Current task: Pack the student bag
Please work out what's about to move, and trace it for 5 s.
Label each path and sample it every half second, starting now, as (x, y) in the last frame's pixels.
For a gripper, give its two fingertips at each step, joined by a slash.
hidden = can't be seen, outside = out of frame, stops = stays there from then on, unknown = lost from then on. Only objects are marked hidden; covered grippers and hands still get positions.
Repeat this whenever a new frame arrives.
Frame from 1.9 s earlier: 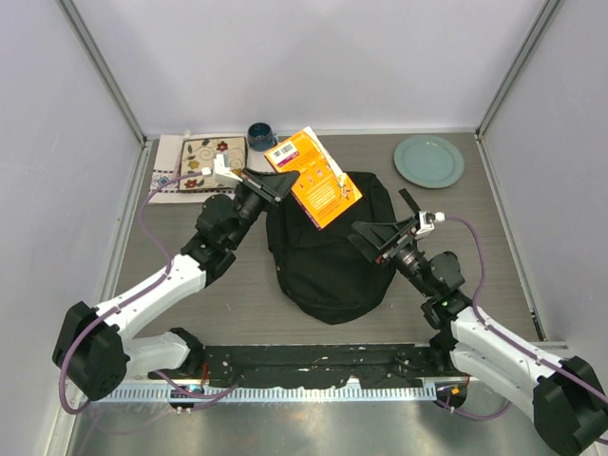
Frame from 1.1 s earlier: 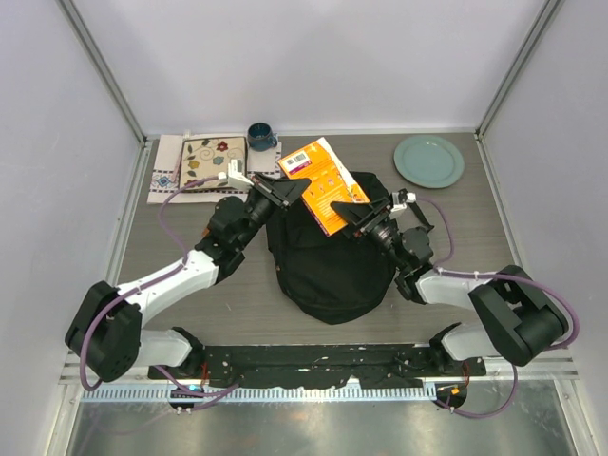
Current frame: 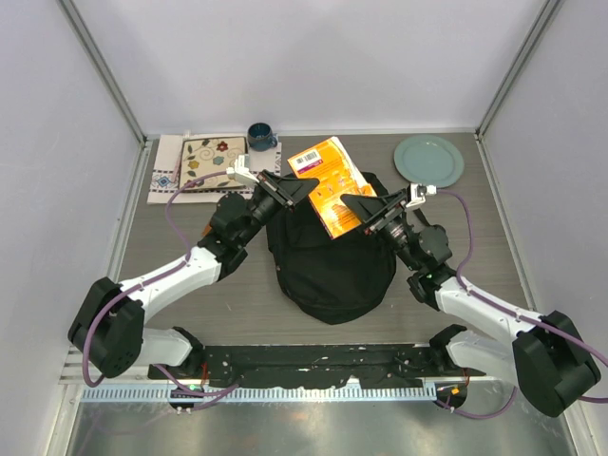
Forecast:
orange book: (332, 187) (334, 187) (334, 188) (334, 188) (333, 188) (380, 195) (427, 206) (450, 217) (445, 221) stops
robot's left gripper: (316, 182)/(317, 181) (317, 183)/(318, 181) (319, 183)/(319, 181) (316, 184)/(317, 182) (312, 183)/(312, 182) (307, 188)/(324, 181) (311, 259)/(338, 280) (323, 291)/(342, 320) (329, 294)/(342, 319) (339, 299)/(344, 310) (341, 304)/(344, 309)
robot's right gripper: (342, 196)/(340, 204) (341, 194)/(342, 201) (344, 198)/(345, 202) (345, 202)/(346, 207) (343, 205)/(344, 210) (355, 213)/(356, 216) (442, 222)/(445, 226) (444, 234)/(447, 238) (440, 238)/(443, 242) stops

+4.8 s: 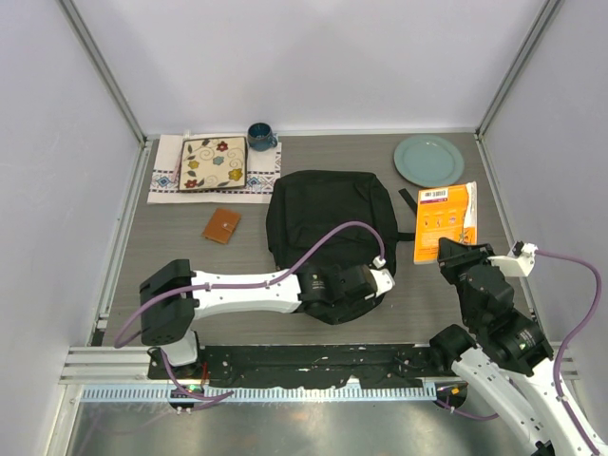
orange book: (446, 223) (447, 225) (457, 234) (433, 255) (407, 269) (380, 277) (363, 260) (357, 248) (354, 240) (352, 233) (346, 228)
robot's left gripper: (339, 299)/(346, 313) (343, 305)/(343, 305) (342, 245)/(343, 245) (339, 212)/(339, 212) (342, 209)/(342, 209) (347, 213)/(348, 213) (350, 216)/(350, 216) (348, 221)/(348, 221) (349, 223)/(349, 223) (348, 225)/(348, 225) (349, 228)/(349, 228)
robot's right gripper: (441, 240)/(444, 244) (442, 242)/(445, 246) (452, 250)/(455, 254) (452, 273)/(454, 277) (414, 283)/(416, 287) (389, 289)/(391, 292) (370, 276)/(371, 280) (360, 246)/(361, 250) (349, 244)/(355, 258) (358, 250)/(362, 260) (348, 246)/(349, 250)

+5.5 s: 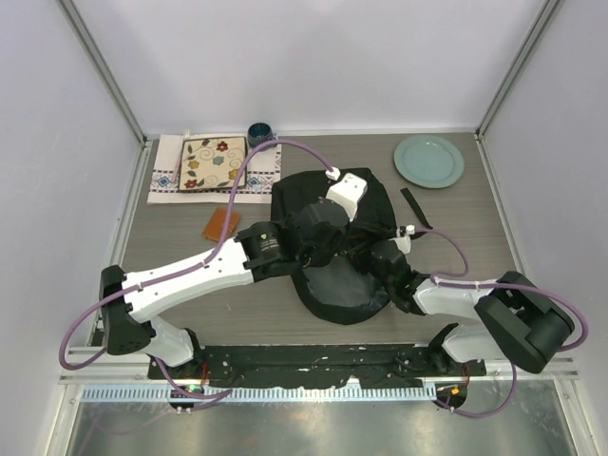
robot's left gripper: (349, 228)/(349, 228) (345, 231)/(345, 232) (345, 232)/(346, 233) (345, 232)/(345, 232) (343, 233)/(344, 234) (350, 249)/(351, 249) (334, 281)/(363, 300) (285, 248)/(321, 256) (260, 262)/(294, 262) (262, 273)/(292, 269) (262, 275)/(292, 271)
robot's right gripper: (341, 240)/(343, 246) (343, 241)/(350, 255) (350, 261)/(351, 263) (336, 245)/(336, 246) (347, 251)/(355, 259) (409, 254)/(418, 265) (416, 259)/(426, 272) (390, 267)/(406, 283) (375, 276)/(391, 292) (375, 276)/(389, 289) (375, 290)/(385, 302)

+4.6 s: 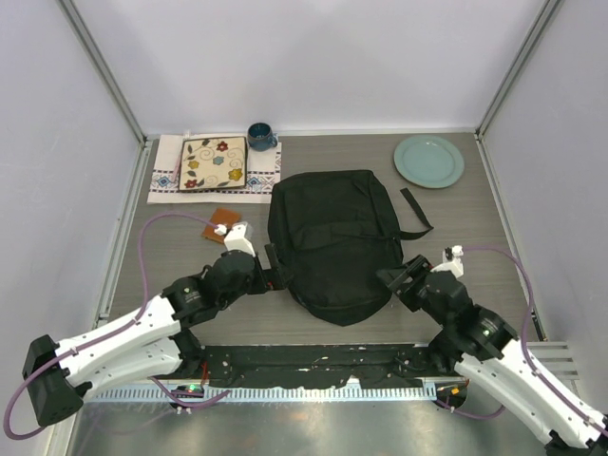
robot's right gripper: (378, 273)/(390, 286) (373, 294)/(382, 305) (365, 297)/(371, 304) (366, 296)/(366, 297) (374, 291)/(374, 291) (370, 285)/(371, 286) (371, 287)/(372, 288) (370, 280)/(371, 281) (371, 277)/(373, 280) (370, 289)/(373, 292) (367, 278)/(370, 281)

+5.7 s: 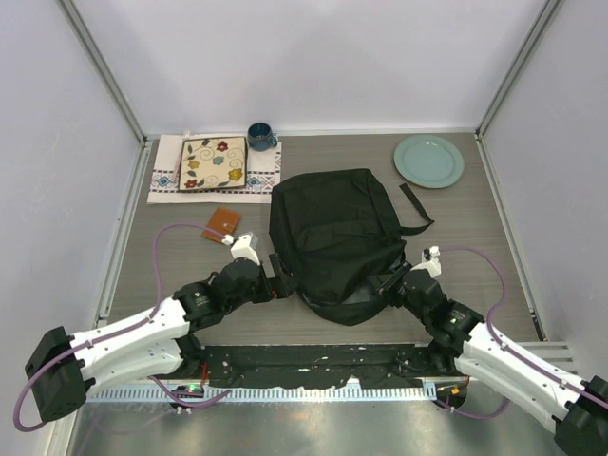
black backpack: (337, 245) (337, 245) (337, 245) (337, 245) (337, 245) (337, 245) (334, 245) (325, 246) stops
robot's left gripper: (268, 285)/(296, 281) (270, 287)/(298, 282) (270, 286)/(298, 281) (271, 287)/(298, 282) (267, 268)/(296, 263) (276, 256)/(302, 250) (291, 261)/(296, 259) (292, 278)/(295, 277) (302, 283)/(306, 281) (301, 279)/(306, 277) (297, 280)/(302, 278)
robot's right gripper: (368, 278)/(371, 281) (368, 279)/(372, 282) (368, 283)/(374, 288) (375, 287)/(384, 295) (392, 275)/(412, 291) (381, 268)/(404, 284) (381, 273)/(392, 278) (382, 263)/(391, 267) (378, 234)/(399, 243) (352, 265)/(368, 264) (312, 311)/(324, 303)

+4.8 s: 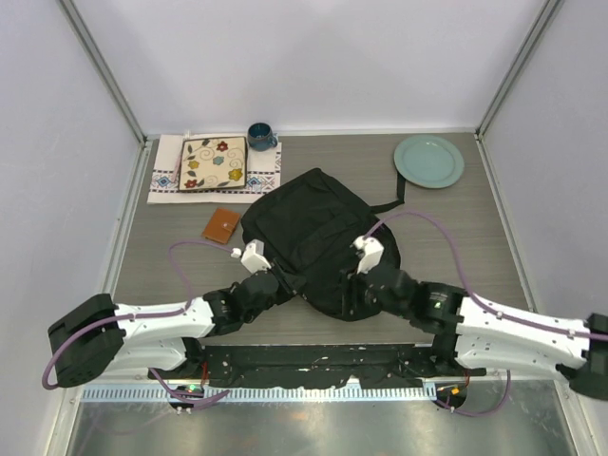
robot's right gripper: (327, 298)/(341, 293) (309, 306)/(322, 299) (307, 311)/(318, 303) (304, 308)/(314, 301) (307, 306)/(314, 301) (312, 303)/(314, 301) (311, 305)/(311, 305) (310, 308)/(311, 307) (304, 312)/(311, 308) (305, 312)/(311, 308) (307, 314)/(308, 314)

